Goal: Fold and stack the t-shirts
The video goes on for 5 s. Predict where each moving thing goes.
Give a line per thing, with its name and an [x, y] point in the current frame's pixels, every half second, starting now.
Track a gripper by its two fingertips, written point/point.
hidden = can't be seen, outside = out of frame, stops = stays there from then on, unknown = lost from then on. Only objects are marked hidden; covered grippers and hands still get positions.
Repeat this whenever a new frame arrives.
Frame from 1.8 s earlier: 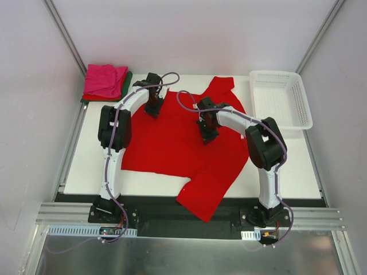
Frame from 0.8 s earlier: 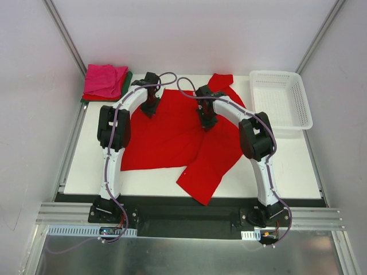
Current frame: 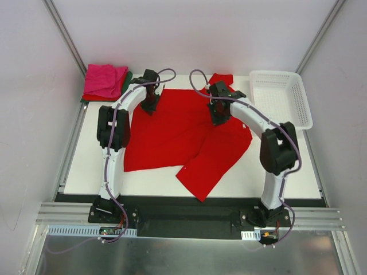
robot's left gripper: [152, 115]/[153, 115] [162, 97]/[162, 97] [164, 108]/[164, 108] [157, 108]/[158, 108] [146, 107]/[146, 107] [146, 107]/[146, 107] [146, 107]/[146, 107] [146, 107]/[146, 107] [147, 102]/[151, 103] [143, 116]/[157, 118] [128, 157]/[148, 152]
robot's right gripper: [215, 125]/[215, 125] [217, 135]/[217, 135] [216, 135]/[216, 135] [216, 136]/[216, 136] [217, 138]/[217, 138] [211, 144]/[211, 144] [214, 144]/[214, 144] [221, 142]/[221, 142] [218, 135]/[221, 135] [216, 150]/[229, 147] [213, 174]/[228, 171]

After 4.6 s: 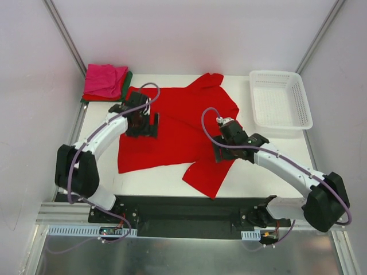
robot's left gripper: [138, 136]/[157, 137] [125, 161]/[145, 155] [117, 166]/[135, 156] [117, 164]/[135, 154] [118, 161]/[136, 152] [118, 160]/[136, 151] [119, 160]/[136, 151] [118, 160]/[136, 151] [116, 164]/[134, 155] [117, 171]/[132, 162] [119, 171]/[126, 166]
robot's right gripper: [216, 158]/[230, 155] [210, 179]/[226, 176] [210, 185]/[226, 185] [208, 196]/[224, 195] [200, 196]/[217, 194] [205, 194]/[221, 193] [209, 194]/[219, 193] [213, 193]/[216, 193] [215, 193]/[215, 193] [215, 193]/[215, 193] [212, 191]/[212, 191]

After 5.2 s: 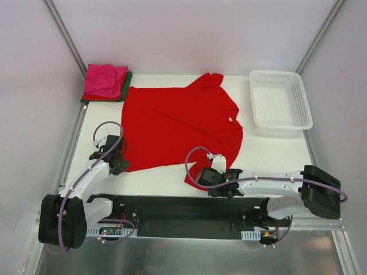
red t-shirt: [182, 130] [182, 130] [182, 127] [183, 125] [184, 123] [184, 121] [183, 119] [183, 118] [183, 117] stops
robot's left gripper: [122, 170]/[124, 168] [123, 167]/[123, 167] [123, 161]/[123, 161] [123, 161]/[123, 161] [122, 155]/[122, 155] [120, 150]/[121, 150] [118, 139]/[119, 138] [119, 137]/[120, 137] [120, 128]/[120, 128] [122, 124]/[122, 124] [121, 122]/[121, 122]
robot's right gripper: [212, 191]/[212, 191] [214, 190]/[214, 190] [232, 172]/[232, 172] [246, 165]/[246, 165] [253, 161]/[253, 161] [254, 152]/[254, 152] [245, 136]/[245, 136] [237, 118]/[237, 118] [235, 108]/[235, 108] [231, 103]/[231, 103] [229, 100]/[229, 100]

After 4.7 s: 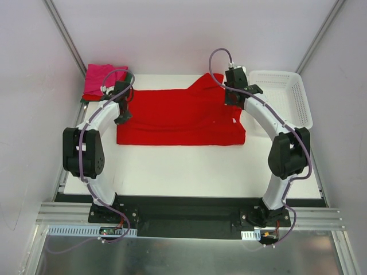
robot's left gripper: [121, 122]/[121, 122] [122, 121]/[122, 121] [122, 118]/[123, 118] [110, 120]/[127, 114] [117, 120]/[135, 115] stops
robot's right gripper: [231, 101]/[231, 101] [230, 99]/[230, 99] [228, 98]/[233, 99] [226, 99]/[239, 100] [223, 114]/[233, 115] [216, 117]/[225, 118] [215, 116]/[223, 117] [215, 119]/[223, 119] [217, 120]/[221, 120] [218, 119]/[218, 119] [212, 110]/[212, 110]

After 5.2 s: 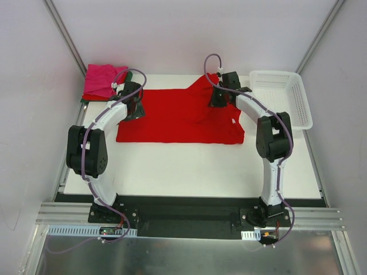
robot's left gripper: [118, 122]/[137, 117] [118, 123]/[137, 117] [119, 124]/[137, 119] [119, 125]/[137, 120] [119, 125]/[137, 120] [128, 122]/[146, 119] [148, 110]/[152, 110] [155, 105]/[155, 105] [159, 98]/[159, 99] [163, 98]/[164, 98] [163, 103]/[163, 103]
robot's right gripper: [208, 106]/[208, 106] [202, 107]/[202, 107] [199, 101]/[199, 101] [195, 99]/[200, 102] [197, 101]/[205, 105] [207, 109]/[217, 112] [204, 128]/[204, 128] [199, 135]/[199, 135] stops

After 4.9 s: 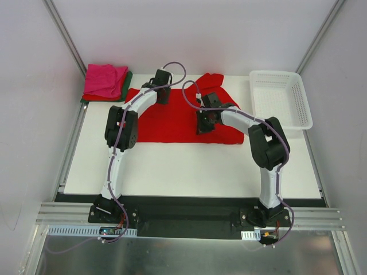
red t-shirt: [182, 114] [182, 114] [182, 114] [182, 114] [182, 114] [182, 114] [182, 117] [179, 126] stops
robot's left gripper: [163, 103]/[163, 103] [163, 104]/[163, 104] [162, 104]/[162, 104] [155, 99]/[155, 99] [157, 126]/[158, 126] [159, 130]/[159, 130] [158, 135]/[158, 135] [154, 146]/[155, 146] [154, 149]/[154, 149] stops
robot's right gripper: [197, 134]/[197, 134] [197, 135]/[197, 135] [198, 135]/[198, 135] [198, 135]/[198, 135] [198, 136]/[198, 136] [198, 136]/[198, 136] [202, 141]/[202, 141] [207, 155]/[207, 155] [207, 137]/[207, 137] [212, 133]/[212, 133] [213, 139]/[213, 139]

